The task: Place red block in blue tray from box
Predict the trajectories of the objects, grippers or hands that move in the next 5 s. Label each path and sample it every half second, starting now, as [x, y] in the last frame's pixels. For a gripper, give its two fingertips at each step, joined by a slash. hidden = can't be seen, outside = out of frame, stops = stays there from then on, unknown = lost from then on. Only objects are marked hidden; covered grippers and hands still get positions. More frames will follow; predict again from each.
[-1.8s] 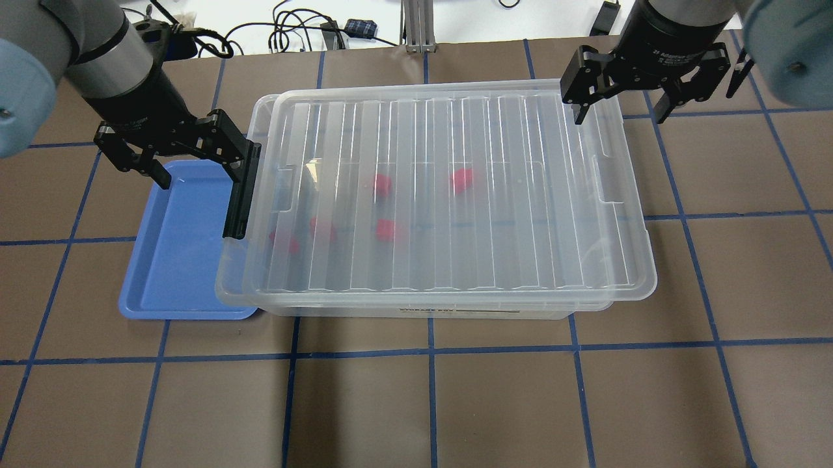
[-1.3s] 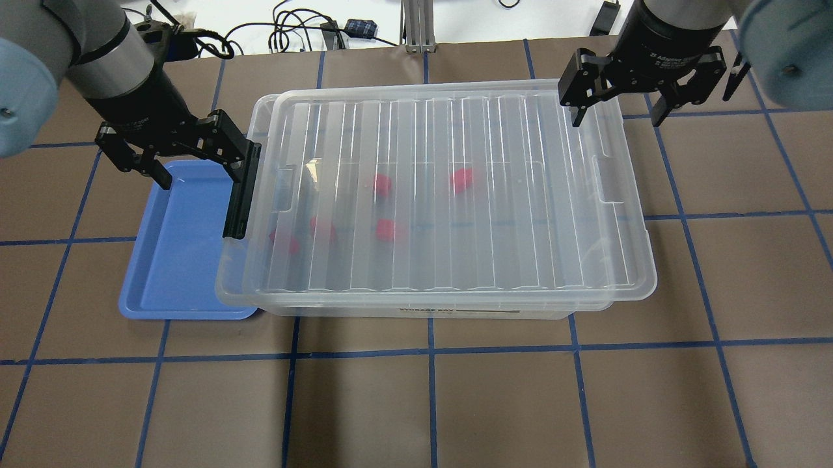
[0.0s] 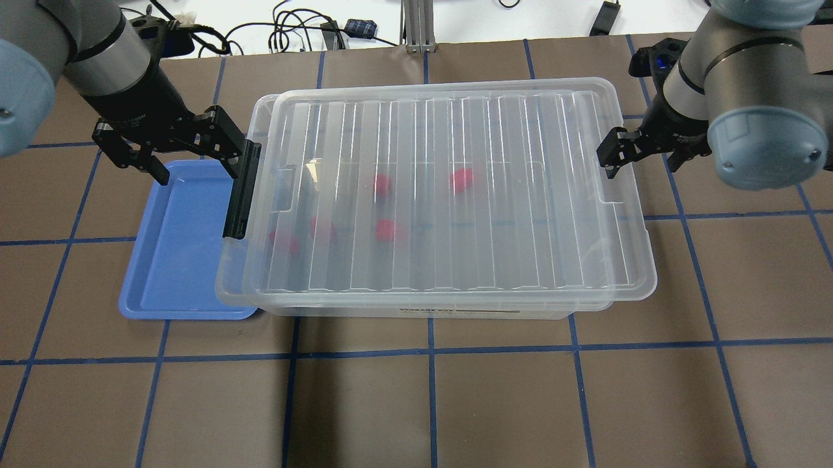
clear plastic box lid: [446, 192] [460, 192] [473, 191] [492, 191] [513, 190] [530, 187] [540, 187] [549, 187] [559, 187] stops
robot's left gripper: [171, 180]/[235, 174] [171, 179]/[235, 173] [170, 179]/[234, 173] [172, 175]/[236, 168] [179, 170]/[242, 164] [207, 173]/[269, 170] [234, 186]/[291, 185] [258, 199]/[309, 199] [274, 213]/[317, 214] [282, 222]/[320, 222] [290, 226]/[326, 227]
robot's right gripper: [611, 172]/[668, 167] [626, 175]/[683, 170] [645, 174]/[702, 168] [667, 174]/[724, 167] [684, 173]/[741, 164] [698, 166]/[757, 156] [714, 164]/[773, 154] [720, 164]/[778, 154] [726, 164]/[785, 155] [731, 165]/[791, 156] [747, 144]/[810, 135]

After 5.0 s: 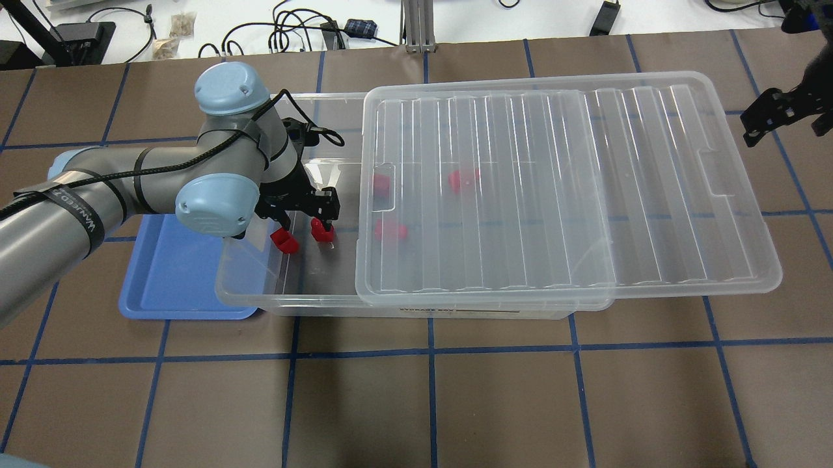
red block: [321, 230] [321, 230] [321, 230] [320, 226] [319, 223] [315, 216] [290, 187] [219, 161] [151, 172] [149, 199] [163, 213]
robot's left gripper: [291, 227]/[327, 227] [297, 230]/[332, 231] [300, 234]/[334, 234] [310, 237]/[330, 237] [315, 234]/[328, 234] [309, 224]/[322, 224] [285, 192]/[300, 192] [213, 162]/[230, 160] [134, 179]/[150, 177] [129, 208]/[143, 208] [151, 220]/[163, 220]
robot's right gripper: [750, 141]/[813, 132] [784, 115]/outside [741, 110]/[816, 105] [647, 113]/[722, 109] [616, 117]/[691, 116] stops

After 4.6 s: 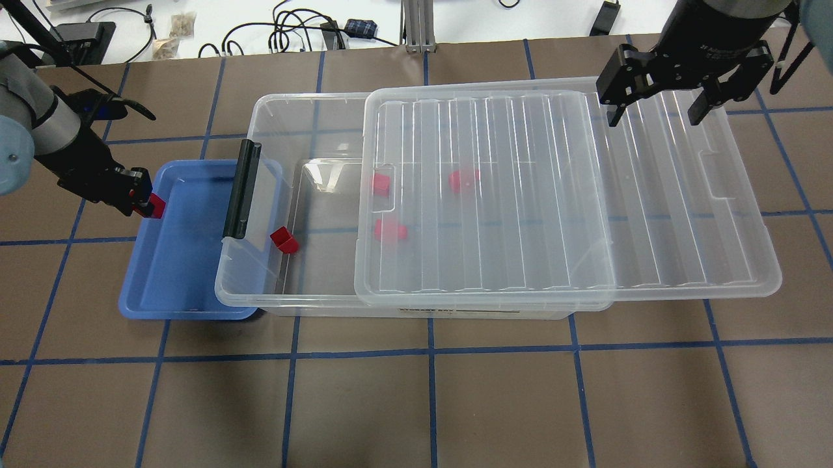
red block: [151, 205] [167, 216] [179, 226] [188, 237] stops
robot's left gripper: [135, 212]/[148, 212] [154, 222]/[166, 222] [165, 232]/[177, 232] [169, 239]/[182, 239] [141, 224]/[182, 225] [99, 182]/[150, 181] [101, 158]/[163, 159] [148, 168]/[212, 171] [162, 179]/[226, 180] stops
robot's right gripper: [613, 120]/[688, 119] [613, 120]/[688, 119] [613, 120]/[688, 119] [613, 119]/[688, 119] [621, 118]/[697, 116] [692, 110]/[769, 107] [775, 114]/outside [819, 135]/outside [806, 159]/outside [782, 171]/outside [747, 170]/[802, 166]

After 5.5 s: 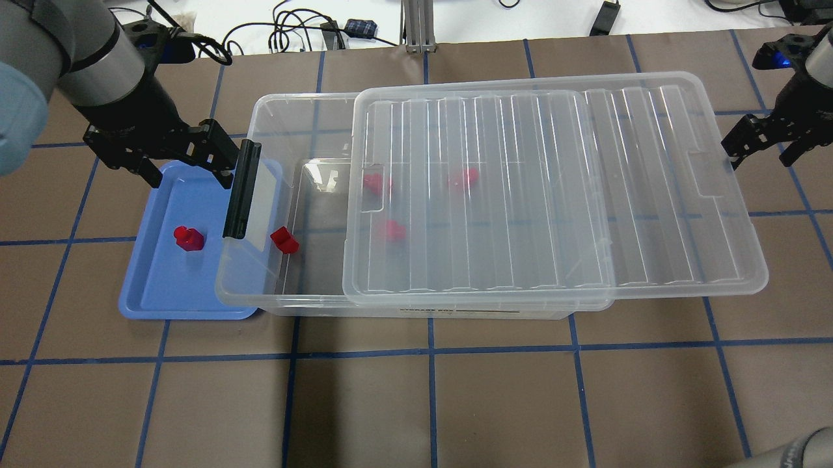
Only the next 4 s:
clear plastic box lid: [551, 189] [530, 190] [505, 191] [479, 192] [451, 193] [437, 194] stops
robot's right gripper: [730, 167]/[783, 162] [711, 165]/[765, 159] [691, 169]/[746, 163] [666, 167]/[721, 162] [638, 166]/[694, 162] [631, 165]/[688, 160] [650, 132]/[713, 125] [667, 111]/[741, 104] [592, 122]/[665, 122]

